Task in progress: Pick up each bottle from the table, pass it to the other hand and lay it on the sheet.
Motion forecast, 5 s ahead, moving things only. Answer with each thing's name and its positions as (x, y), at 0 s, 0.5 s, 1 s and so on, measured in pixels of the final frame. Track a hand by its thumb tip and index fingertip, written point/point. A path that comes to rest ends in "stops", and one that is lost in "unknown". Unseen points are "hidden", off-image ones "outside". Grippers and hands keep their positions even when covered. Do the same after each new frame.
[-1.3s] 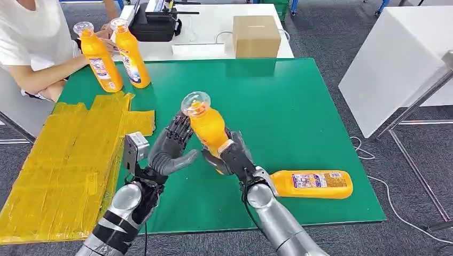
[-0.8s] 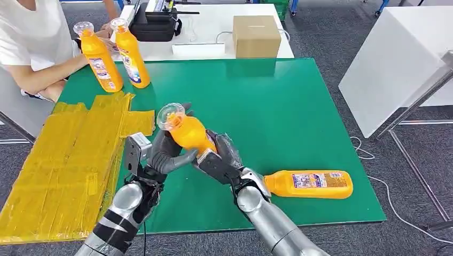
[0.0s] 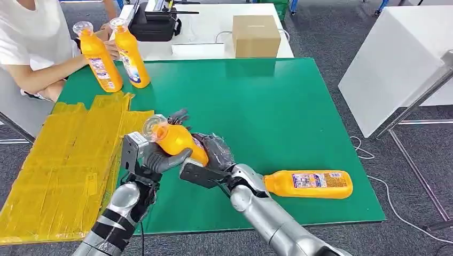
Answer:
orange detergent bottle: (178, 141) (153, 130) (129, 118) (106, 112) (97, 135) (93, 153) (92, 156) (91, 159) (91, 159) (89, 146) (83, 112)
left robot hand: (191, 151)/(186, 110) (172, 145)/(170, 107) (152, 139)/(155, 103) (135, 135)/(138, 102) (128, 143)/(124, 117) (122, 157)/(119, 136) (125, 158)/(120, 133) (130, 160)/(121, 129) (135, 159)/(125, 125) (143, 156)/(132, 117) (150, 164)/(137, 123)
right robot hand: (186, 161)/(193, 134) (202, 154)/(215, 121) (217, 146)/(238, 109) (234, 139)/(263, 98) (254, 138)/(289, 96) (265, 139)/(302, 98) (263, 142)/(297, 101) (260, 149)/(289, 107) (262, 154)/(288, 112) (272, 163)/(293, 121) (292, 176)/(304, 137)
human hand on the left: (109, 40)/(119, 47) (109, 41)/(119, 48) (110, 42)/(119, 49) (110, 43)/(119, 50) (110, 44)/(119, 51) (110, 44)/(119, 51) (110, 43)/(119, 50) (109, 42)/(119, 49) (102, 43)/(114, 50) (91, 51)/(106, 57) (84, 59)/(100, 67)

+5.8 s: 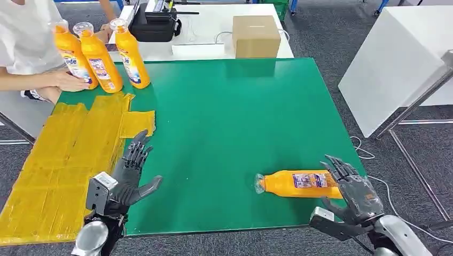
orange detergent bottle: (74, 57) (107, 42) (117, 41) (122, 41) stops
orange detergent bottle: (306, 184) (306, 184) (303, 175) (301, 168) (299, 165) (294, 152) (285, 122) (248, 112) (215, 128) (205, 140) (201, 145)
left robot hand: (161, 178)/(147, 131) (167, 180)/(154, 134) (172, 173)/(157, 128) (176, 169)/(161, 125) (178, 169)/(163, 125) (184, 169)/(172, 123) (199, 170)/(192, 119) (207, 163)/(204, 108) (205, 153)/(203, 100) (205, 151)/(200, 98) (209, 152)/(199, 97)
right robot hand: (323, 199)/(322, 163) (328, 192)/(326, 157) (323, 187)/(320, 156) (319, 183)/(316, 154) (318, 182)/(315, 153) (307, 174)/(311, 145) (284, 154)/(302, 125) (244, 149)/(265, 121) (207, 162)/(230, 139) (195, 172)/(219, 151) (193, 177)/(216, 155)
human hand on the left: (72, 71)/(90, 81) (93, 59)/(108, 67) (102, 47)/(113, 54) (108, 41)/(117, 47) (104, 43)/(114, 50) (97, 43)/(109, 49) (95, 41)/(108, 42) (95, 40)/(108, 41) (95, 40)/(109, 42) (97, 39)/(110, 42) (99, 38)/(112, 42)

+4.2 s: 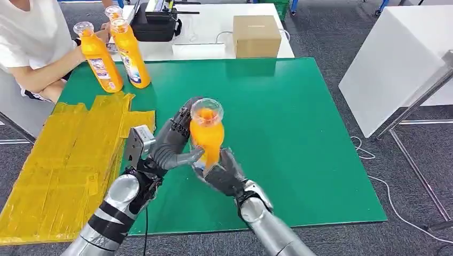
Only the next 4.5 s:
orange detergent bottle: (207, 138) (203, 142) (199, 146) (196, 149) (198, 146) (195, 145) (191, 144) (177, 137) (134, 147) (103, 155)
left robot hand: (203, 151)/(200, 98) (207, 151)/(200, 98) (210, 152)/(199, 97) (213, 154)/(199, 98) (212, 158)/(202, 107) (208, 157)/(204, 118) (205, 155)/(200, 122) (194, 146)/(176, 123) (155, 155)/(145, 131) (127, 163)/(126, 136)
right robot hand: (196, 169)/(222, 149) (194, 174)/(218, 153) (192, 179)/(214, 157) (191, 182)/(212, 158) (196, 175)/(213, 151) (197, 173)/(211, 147) (195, 172)/(208, 146) (196, 174)/(216, 133) (224, 175)/(252, 128) (244, 175)/(277, 127)
human hand on the left: (95, 40)/(109, 42) (98, 39)/(111, 42) (100, 38)/(113, 42) (103, 37)/(114, 42) (105, 38)/(116, 44) (105, 38)/(117, 45) (103, 38)/(115, 46) (103, 37)/(115, 45) (85, 31)/(97, 34) (71, 25)/(84, 25)

